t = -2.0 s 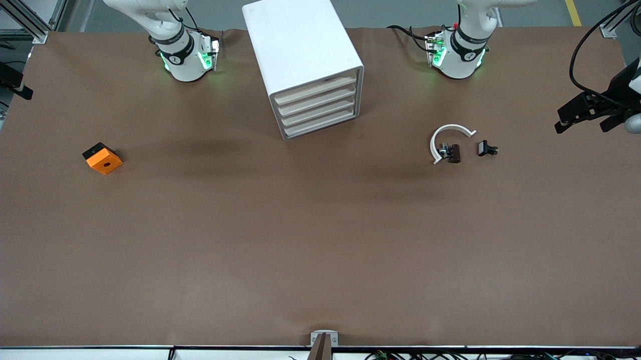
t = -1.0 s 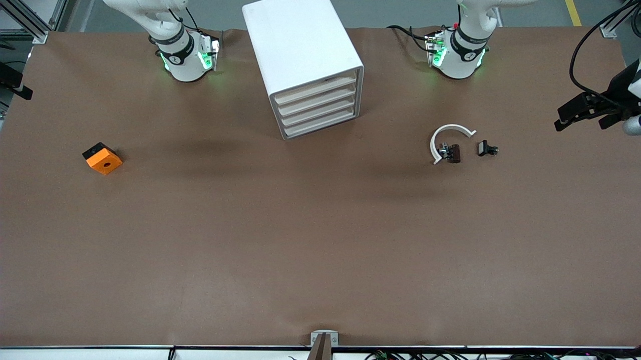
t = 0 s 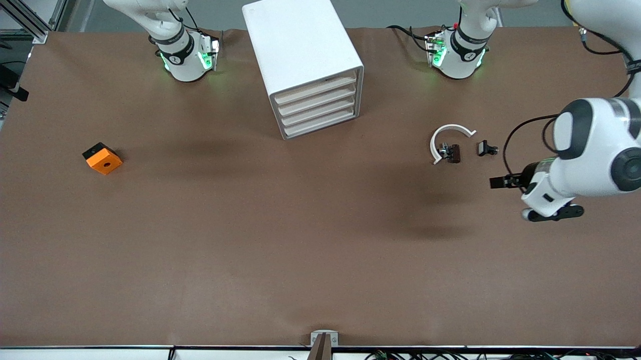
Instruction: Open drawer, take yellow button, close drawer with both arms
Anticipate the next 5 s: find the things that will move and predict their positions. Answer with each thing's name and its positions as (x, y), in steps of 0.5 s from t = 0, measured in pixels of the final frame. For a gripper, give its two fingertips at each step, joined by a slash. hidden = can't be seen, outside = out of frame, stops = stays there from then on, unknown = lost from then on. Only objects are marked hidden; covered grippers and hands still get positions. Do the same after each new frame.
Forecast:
robot's left gripper: (493, 183)/(524, 179) (454, 189)/(482, 176) (426, 201)/(443, 176) (400, 200)/(408, 171) (389, 183)/(395, 155) (380, 162)/(385, 140) (363, 142)/(366, 122) (352, 129)/(353, 113) (339, 111)/(340, 100) (345, 102)/(345, 92) (346, 88)/(346, 79)
robot's right gripper: outside/(25, 97) outside/(26, 97) outside/(26, 97) outside/(26, 97) outside/(26, 97) outside/(26, 97) outside/(26, 97) outside/(26, 97) outside/(28, 101) (5, 119)/(46, 118) (21, 133)/(59, 133)

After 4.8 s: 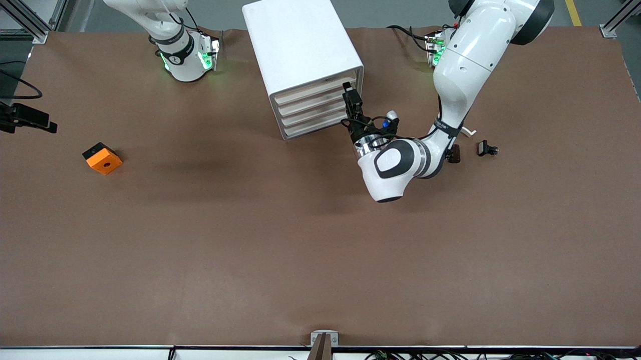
white top drawer: (302, 53) (302, 53) (302, 53) (302, 53) (302, 53) (304, 58) (310, 73) (315, 87) (320, 98) (324, 108) (327, 114)
yellow button with black body: hidden hidden hidden hidden hidden hidden hidden (344, 94) (349, 103) (354, 113) (358, 119)
robot's left gripper: (345, 92)/(345, 82) (348, 89)/(348, 80) (348, 83)/(347, 74) (350, 75)/(350, 70) (349, 72)/(349, 70) (349, 74)/(349, 72) (357, 95)/(357, 93) (358, 99)/(358, 97) (367, 114)/(368, 111) (368, 119)/(370, 110) (374, 129)/(378, 108)
robot's right gripper: (15, 129)/(54, 129) (26, 140)/(62, 141) (38, 140)/(71, 145) (52, 138)/(84, 148) (71, 135)/(102, 150) (118, 133)/(148, 152) (166, 132)/(189, 157) (231, 126)/(255, 148) (287, 105)/(312, 126) (314, 112)/(336, 132) (322, 111)/(342, 132)

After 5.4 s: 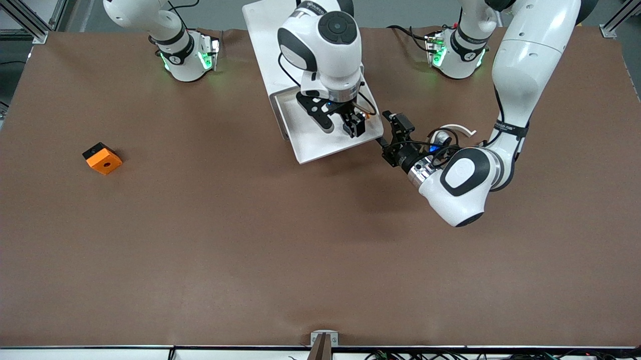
white top drawer: (327, 114) (327, 114) (327, 114) (327, 114) (327, 114) (327, 114) (327, 114) (327, 114) (326, 113) (321, 102) (313, 82)
yellow button with black body: (358, 119) (358, 119) (358, 119) (358, 119) (353, 126) (266, 156) (173, 188) (111, 207) (86, 214) (90, 213) (95, 217)
robot's left gripper: (378, 136)/(384, 113) (384, 144)/(398, 119) (398, 174)/(415, 150) (406, 200)/(423, 177) (409, 214)/(431, 195) (398, 216)/(422, 199) (360, 195)/(387, 182) (341, 182)/(369, 172) (325, 168)/(353, 159) (310, 151)/(338, 142) (303, 134)/(330, 124)
robot's right gripper: (333, 115)/(353, 135) (338, 119)/(358, 140) (343, 120)/(362, 139) (351, 126)/(359, 134) (340, 129)/(349, 139) (266, 151)/(279, 160) (166, 196)/(180, 202) (97, 217)/(109, 220) (77, 222)/(89, 223) (81, 219)/(93, 221) (87, 223)/(98, 225)

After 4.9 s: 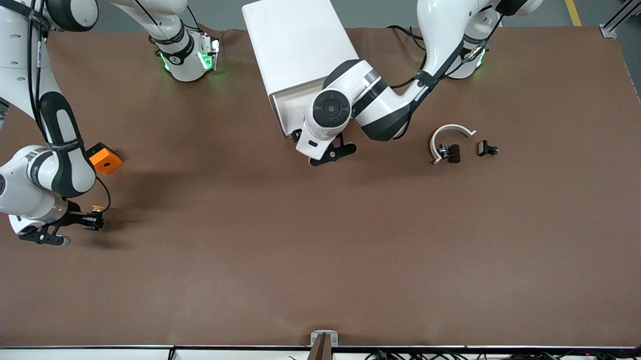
white top drawer: (314, 86) (308, 68) (304, 58) (302, 53) stops
robot's left gripper: (303, 136)/(330, 126) (299, 121)/(325, 110) (295, 109)/(321, 98) (295, 110)/(321, 99) (313, 136)/(338, 122) (357, 171)/(385, 156) (434, 158)/(468, 147) (495, 133)/(532, 126) (531, 105)/(567, 102) (540, 103)/(578, 101) (549, 109)/(588, 107)
robot's right gripper: (87, 223)/(98, 225) (88, 223)/(99, 224) (89, 222)/(105, 224) (87, 220)/(111, 223) (72, 213)/(99, 215) (30, 188)/(62, 191) (17, 163)/(54, 166) (17, 161)/(54, 164) outside/(38, 148) outside/(24, 133) outside/(30, 115)

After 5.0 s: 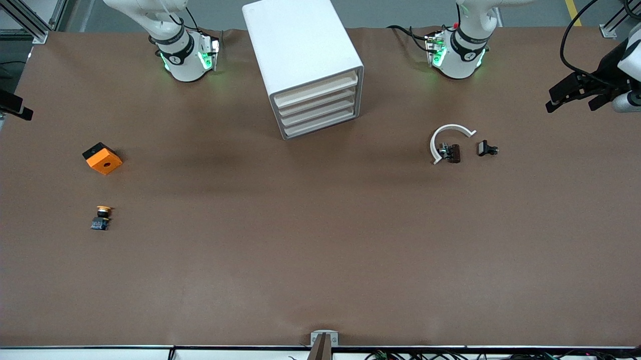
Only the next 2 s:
robot's right gripper: outside/(30, 116) outside/(37, 102) outside/(39, 95) outside/(36, 91) outside/(38, 89)

